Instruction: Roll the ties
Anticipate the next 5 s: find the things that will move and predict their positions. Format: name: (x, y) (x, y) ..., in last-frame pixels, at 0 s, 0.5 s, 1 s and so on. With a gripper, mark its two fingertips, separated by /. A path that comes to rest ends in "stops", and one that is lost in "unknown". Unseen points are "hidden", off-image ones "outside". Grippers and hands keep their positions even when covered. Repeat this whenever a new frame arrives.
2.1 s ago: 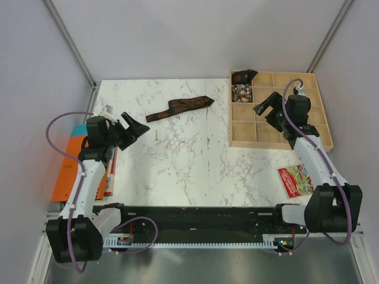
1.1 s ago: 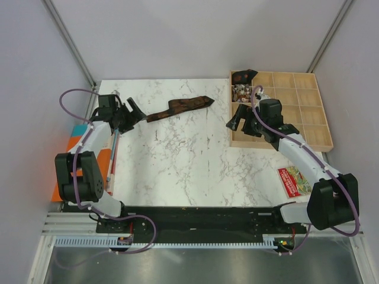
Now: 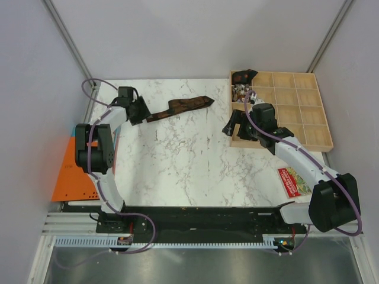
brown patterned tie: (184, 106) (184, 106) (184, 107) (184, 107) (184, 108) (175, 110) (161, 113) (152, 113) (161, 112) (168, 114) (167, 118)
robot's left gripper: (142, 121)/(151, 116) (143, 122)/(152, 117) (145, 120)/(151, 117) (149, 119)/(149, 119) (149, 123)/(149, 123) (130, 120)/(130, 120) (104, 128)/(104, 128) (102, 133)/(102, 133) (130, 147)/(130, 147) (141, 156)/(141, 156) (136, 165)/(136, 165)
robot's right gripper: (223, 130)/(239, 133) (223, 131)/(239, 134) (223, 132)/(239, 135) (223, 133)/(239, 136) (219, 133)/(234, 138) (200, 118)/(213, 124) (185, 112)/(197, 117) (184, 101)/(194, 106) (198, 88)/(207, 94) (202, 97)/(211, 103) (171, 126)/(179, 131)

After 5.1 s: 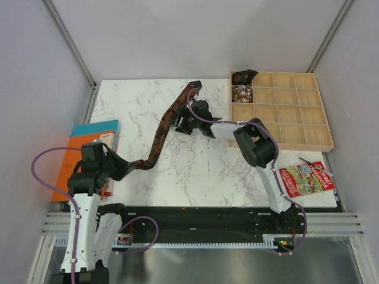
brown patterned tie: (167, 120) (171, 121) (185, 124) (195, 125) (196, 123) (196, 122) (196, 122) (196, 120) stops
robot's left gripper: (134, 165)/(134, 165) (131, 166)/(131, 166) (141, 168)/(141, 168) (145, 167)/(145, 167) (139, 168)/(139, 168) (139, 167)/(139, 167) (140, 163)/(140, 163) (141, 161)/(141, 161) (149, 158)/(149, 158) (153, 156)/(153, 156) (156, 156)/(156, 156)
robot's right gripper: (169, 125)/(176, 130) (168, 119)/(169, 120) (199, 112)/(199, 112) (205, 112)/(210, 116) (195, 134)/(200, 137) (164, 155)/(164, 155) (154, 163)/(154, 163) (149, 164)/(149, 164) (149, 165)/(149, 165) (157, 161)/(157, 161) (174, 158)/(174, 158)

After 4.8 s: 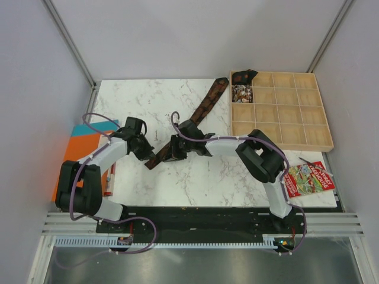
robot's left gripper: (154, 156)/(154, 156) (155, 155)/(160, 152) (154, 152)/(159, 148) (149, 150)/(153, 148) (151, 156)/(153, 155) (152, 156)/(155, 154) (151, 154)/(155, 151) (148, 152)/(153, 149) (146, 152)/(151, 148) (141, 149)/(148, 144) (138, 153)/(145, 148)
robot's right gripper: (164, 160)/(164, 160) (182, 156)/(182, 156) (179, 159)/(179, 159) (168, 159)/(168, 159) (161, 162)/(162, 162) (159, 160)/(159, 160) (157, 158)/(157, 158) (154, 158)/(154, 158) (149, 159)/(149, 159) (150, 158)/(150, 158) (155, 155)/(155, 155)

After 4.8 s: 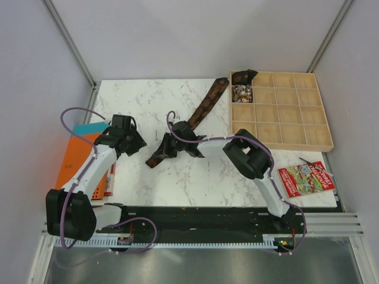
brown patterned tie: (197, 117) (197, 117) (197, 117) (197, 117) (197, 117) (194, 119) (191, 121) (190, 124) (190, 124) (192, 123) (193, 122)
robot's left gripper: (138, 149)/(145, 144) (141, 166)/(147, 161) (145, 165)/(151, 160) (148, 165)/(154, 160) (153, 160)/(153, 160) (150, 160)/(150, 160) (147, 165)/(147, 165) (148, 163)/(148, 163) (151, 162)/(151, 162) (155, 159)/(155, 159) (157, 159)/(164, 156)
robot's right gripper: (154, 156)/(154, 156) (158, 154)/(158, 154) (159, 155)/(159, 155) (159, 155)/(159, 155) (159, 155)/(159, 155) (158, 156)/(158, 156) (156, 161)/(156, 161) (151, 169)/(151, 169) (157, 166)/(157, 166) (171, 159)/(171, 159) (178, 165)/(178, 165)

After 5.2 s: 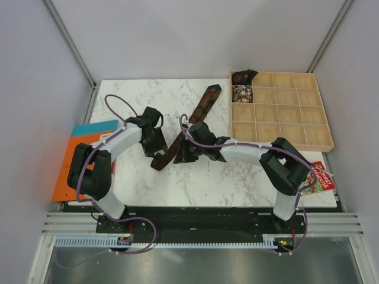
robot's left gripper: (156, 156)/(166, 152) (152, 154)/(163, 149) (136, 147)/(147, 141) (130, 157)/(139, 151) (135, 160)/(144, 154) (141, 161)/(150, 156) (150, 168)/(158, 161) (157, 170)/(162, 164) (159, 170)/(163, 164) (163, 165)/(163, 165) (154, 168)/(154, 168)
robot's right gripper: (175, 162)/(175, 162) (167, 159)/(167, 159) (157, 155)/(157, 155) (151, 155)/(151, 155) (160, 155)/(160, 155) (164, 156)/(164, 156) (165, 158)/(165, 158) (165, 158)/(165, 158) (165, 158)/(165, 158) (166, 157)/(166, 157) (158, 164)/(158, 164)

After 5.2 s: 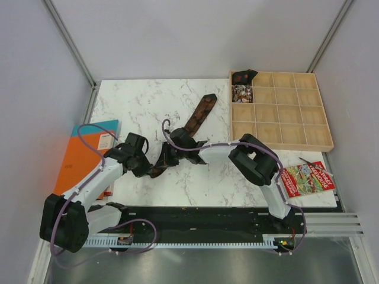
robot's left gripper: (150, 172)/(150, 171) (147, 171)/(148, 170) (149, 169)/(149, 169) (154, 166)/(154, 166) (157, 163)/(157, 163) (154, 160)/(162, 158) (151, 153)/(165, 149) (134, 149)/(150, 142) (127, 165)/(143, 154) (132, 166)/(145, 156) (141, 170)/(152, 161)
robot's right gripper: (156, 167)/(156, 167) (154, 169)/(154, 169) (152, 171)/(152, 171) (155, 170)/(155, 170) (164, 170)/(164, 170) (170, 166)/(170, 166) (171, 166)/(172, 166) (155, 154)/(156, 154) (150, 155)/(151, 155) (155, 155)/(156, 155) (159, 156)/(159, 156)

